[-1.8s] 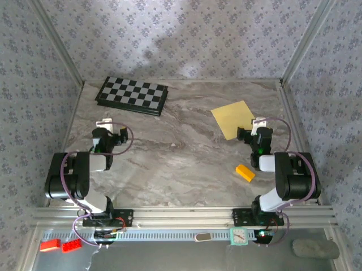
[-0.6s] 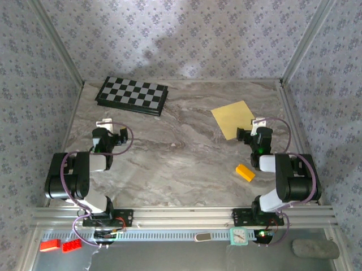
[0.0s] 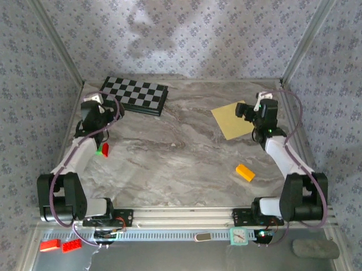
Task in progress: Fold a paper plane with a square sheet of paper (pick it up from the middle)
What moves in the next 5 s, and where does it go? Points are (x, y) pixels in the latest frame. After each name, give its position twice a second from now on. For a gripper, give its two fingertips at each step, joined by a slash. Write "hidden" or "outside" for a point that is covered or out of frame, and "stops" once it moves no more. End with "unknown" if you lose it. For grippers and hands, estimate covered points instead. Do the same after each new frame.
yellow square paper: (235, 120) (235, 120) (225, 126) (211, 138) (200, 148) (200, 148) (200, 148) (182, 152) (180, 155) stops
robot's left gripper: (100, 114)/(118, 107) (137, 128)/(151, 118) (149, 133)/(161, 123) (148, 134)/(161, 124) (148, 136)/(161, 125) (150, 138)/(163, 128) (150, 139)/(163, 129) (150, 145)/(165, 135) (166, 147)/(185, 144) (171, 151)/(189, 152) (170, 152)/(188, 153)
robot's right gripper: (242, 105)/(262, 109) (236, 109)/(251, 117) (231, 113)/(245, 122) (204, 136)/(219, 147) (200, 122)/(214, 127) (198, 129)/(211, 130) (196, 131)/(211, 134) (187, 134)/(200, 143) (201, 116)/(217, 128) (215, 122)/(231, 134) (215, 122)/(230, 133)

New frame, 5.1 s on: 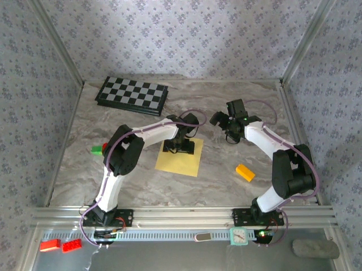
yellow square paper: (180, 155) (179, 155) (183, 148) (185, 144) (183, 145) (182, 146) (181, 147) (180, 146) (175, 147) stops
robot's left gripper: (170, 152)/(187, 153) (171, 152)/(186, 153) (178, 151)/(185, 151) (181, 138)/(185, 137) (178, 142)/(180, 141) (177, 144)/(179, 143) (170, 147)/(178, 144) (166, 148)/(178, 144) (165, 148)/(172, 146) (163, 150)/(168, 148) (162, 150)/(169, 148)
robot's right gripper: (215, 122)/(230, 133) (215, 122)/(230, 133) (214, 121)/(229, 132) (207, 120)/(218, 128) (192, 137)/(196, 139) (188, 143)/(190, 145) (188, 145)/(191, 146) (186, 144)/(188, 145) (183, 142)/(186, 143) (185, 138)/(188, 140) (185, 138)/(188, 140)

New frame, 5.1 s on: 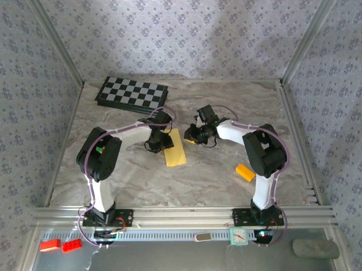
robot's left gripper: (162, 150)/(169, 147) (162, 150)/(170, 147) (162, 151)/(170, 147) (162, 151)/(170, 148) (162, 151)/(170, 148) (162, 152)/(170, 149) (162, 152)/(170, 149) (162, 152)/(170, 149) (162, 150)/(170, 146) (167, 141)/(172, 138) (163, 149)/(172, 145)
robot's right gripper: (185, 138)/(188, 140) (185, 138)/(188, 140) (180, 139)/(182, 141) (179, 140)/(181, 141) (181, 139)/(184, 140) (178, 142)/(180, 143) (178, 145)/(180, 146) stops

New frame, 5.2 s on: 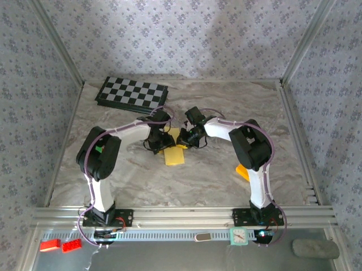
robot's left gripper: (163, 152)/(172, 148) (163, 151)/(170, 149) (163, 151)/(171, 148) (163, 152)/(171, 148) (163, 152)/(171, 149) (163, 152)/(171, 149) (162, 142)/(170, 138) (176, 140)/(176, 140) (176, 147)/(176, 147) (172, 148)/(172, 148) (161, 145)/(162, 145)
robot's right gripper: (178, 145)/(180, 146) (186, 137)/(190, 139) (186, 136)/(190, 139) (181, 141)/(185, 143) (178, 142)/(181, 144) (179, 146)/(182, 147) (181, 147)/(182, 147) stops

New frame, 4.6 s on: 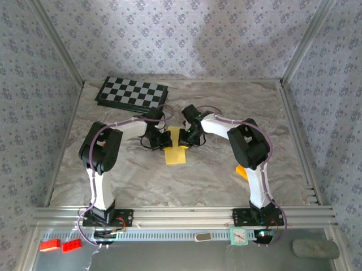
robot's left gripper: (170, 148)/(170, 148) (164, 142)/(164, 142) (170, 151)/(170, 151) (160, 152)/(160, 152) (173, 151)/(173, 151) (166, 158)/(166, 158) (168, 155)/(168, 155) (171, 160)/(171, 160) (165, 166)/(165, 166) (171, 144)/(171, 144) (169, 145)/(169, 145)

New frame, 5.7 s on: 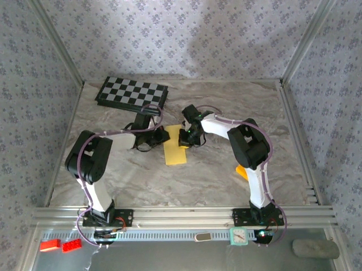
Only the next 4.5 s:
robot's left gripper: (169, 138)/(170, 138) (168, 138)/(168, 138) (161, 132)/(161, 132) (169, 133)/(169, 133) (162, 129)/(162, 129) (157, 125)/(157, 124) (161, 146)/(164, 144) (174, 148)/(175, 147) (169, 156)/(170, 155) (165, 156)/(167, 155)
robot's right gripper: (183, 149)/(184, 149) (183, 149)/(184, 149) (184, 149)/(184, 150) (184, 149)/(184, 150) (184, 149)/(184, 150) (183, 147)/(183, 147) (180, 138)/(182, 138) (179, 142)/(180, 142) (179, 141)/(180, 142) (179, 138)/(180, 138)

